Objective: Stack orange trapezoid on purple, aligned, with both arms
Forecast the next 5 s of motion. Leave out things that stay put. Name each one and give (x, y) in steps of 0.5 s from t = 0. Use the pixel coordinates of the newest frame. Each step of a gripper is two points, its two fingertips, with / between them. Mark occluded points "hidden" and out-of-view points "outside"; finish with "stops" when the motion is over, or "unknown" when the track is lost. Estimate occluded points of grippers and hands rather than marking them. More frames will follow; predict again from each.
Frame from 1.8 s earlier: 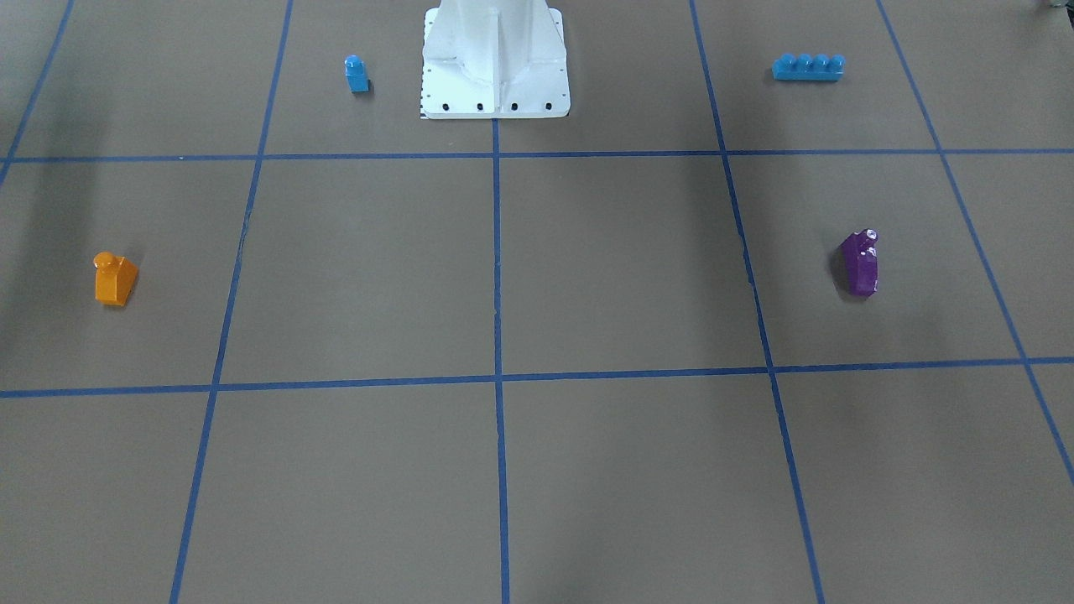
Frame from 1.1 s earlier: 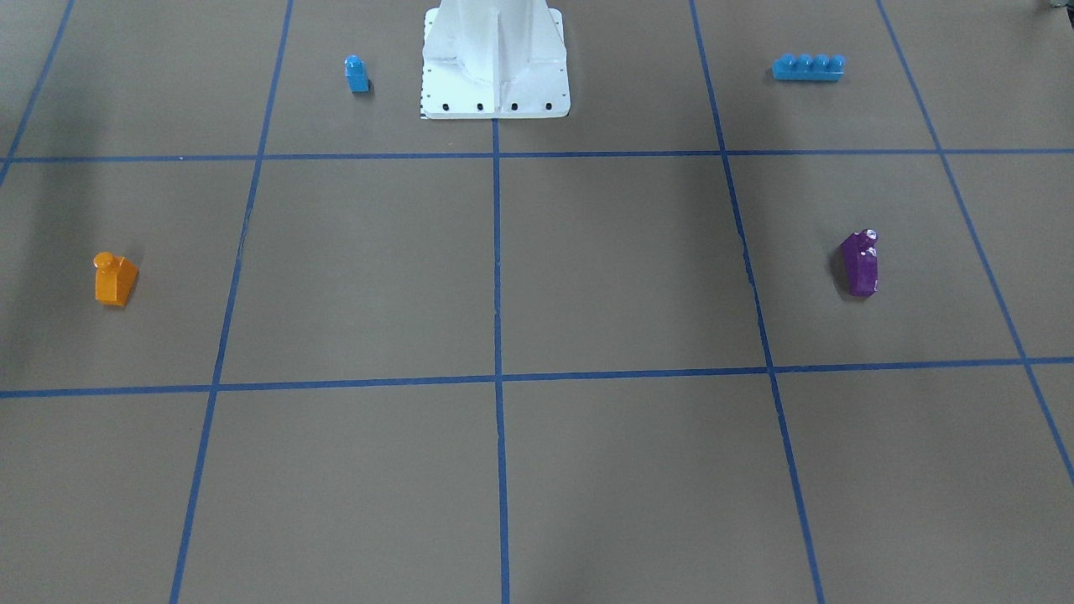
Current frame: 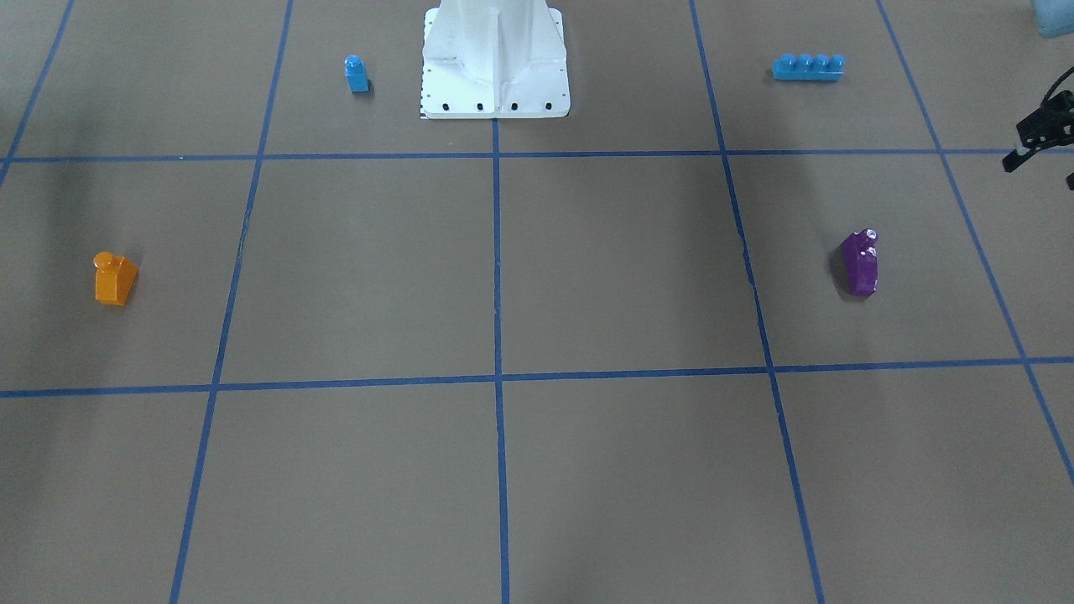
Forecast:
purple trapezoid block: (859, 263) (859, 263) (858, 264) (804, 263) (709, 259) (613, 256) (567, 261) (530, 269) (498, 275) stops
robot's left gripper: (1007, 201)/(952, 189) (915, 253)/(864, 245) (872, 272)/(830, 265) (857, 257)/(838, 253) (790, 260)/(771, 257) (628, 258)/(608, 256) (517, 273)/(496, 272) (504, 280)/(482, 280) (505, 280)/(483, 279) (511, 277)/(475, 276) (533, 261)/(484, 257)

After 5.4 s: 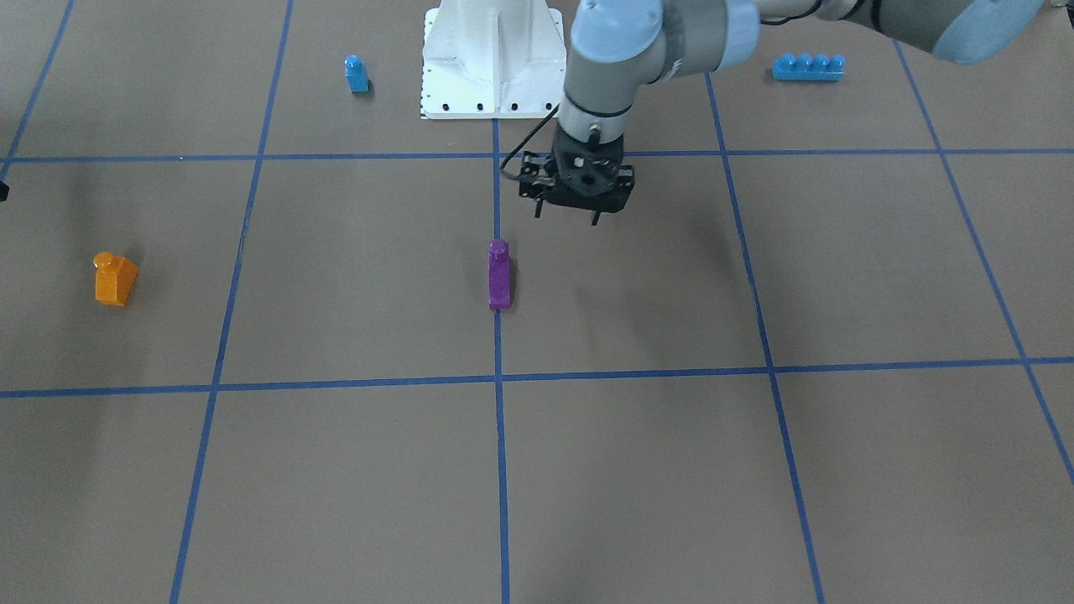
orange trapezoid block: (114, 279) (114, 279) (114, 279) (114, 279) (114, 279) (119, 278) (131, 277) (168, 272) (298, 251) (398, 236) (433, 236)
robot's left gripper: (665, 192)/(608, 181) (838, 170)/(770, 151) (874, 170)/(804, 150) (874, 171)/(805, 151) (873, 171)/(804, 152) (873, 170)/(803, 150) (873, 169)/(803, 150) (893, 158)/(824, 142) (973, 154)/(902, 137) (1002, 151)/(932, 130) (1003, 151)/(933, 130)
robot's right gripper: (32, 201)/outside (109, 226)/(41, 229) (116, 252)/(52, 254) (125, 257)/(71, 259) (130, 259)/(82, 261) (131, 269)/(108, 271) (134, 269)/(111, 271) (175, 263)/(151, 265) (284, 244)/(260, 246) (427, 224)/(403, 225) (477, 221)/(454, 221)

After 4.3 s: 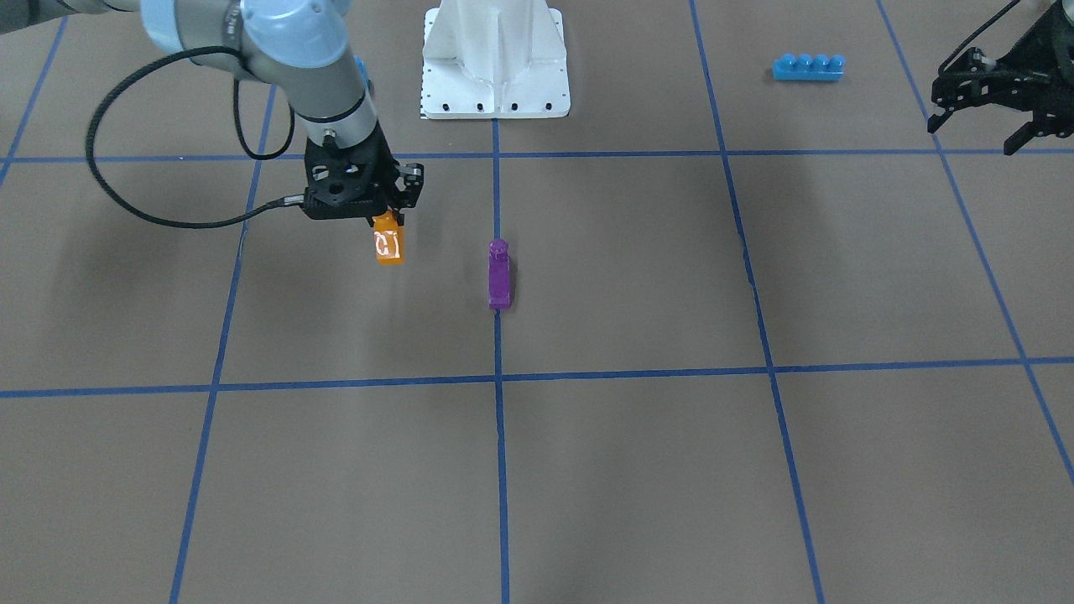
orange trapezoid block: (388, 237) (422, 236) (457, 235) (492, 235) (490, 241) (490, 243) (490, 243) (490, 243) (491, 245) stops
robot's right gripper: (394, 226)/(371, 227) (469, 221)/(445, 221) (486, 220)/(463, 220) (505, 228)/(482, 228) (504, 235)/(481, 234) (503, 237)/(481, 236) (504, 236)/(481, 235) (504, 236)/(481, 236) (507, 240)/(484, 239) stops

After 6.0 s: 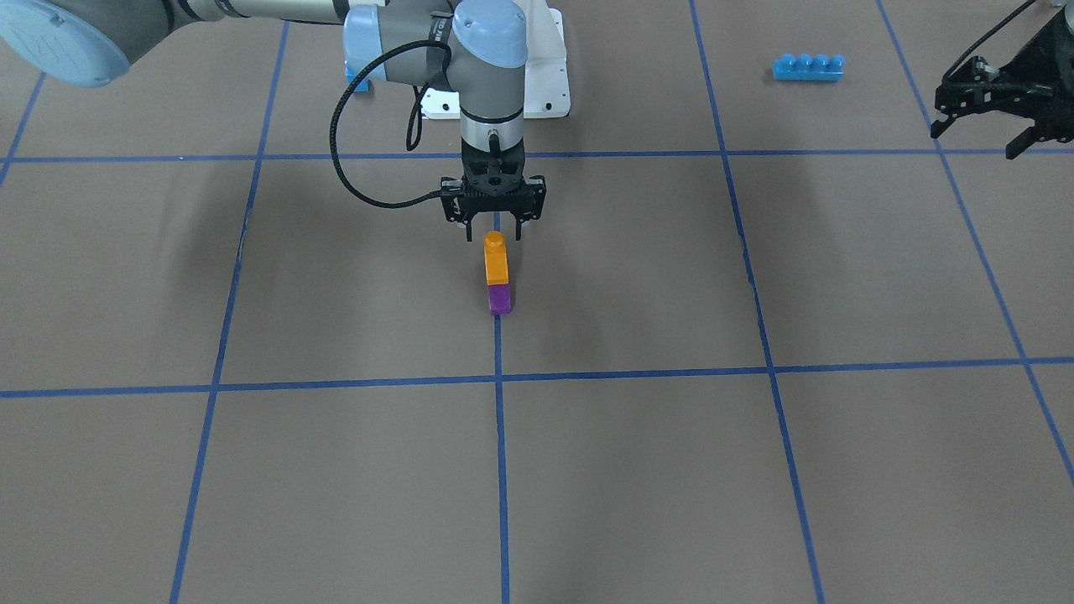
robot's left gripper: (1002, 155)/(933, 136) (1003, 155)/(934, 135) (1040, 166)/(970, 146) outside/(1068, 151) outside outside outside/(1072, 155) outside stops
robot's right gripper: (513, 244)/(476, 245) (512, 242)/(451, 241) (438, 232)/(370, 233) (243, 247)/(163, 256) outside outside outside outside outside outside outside

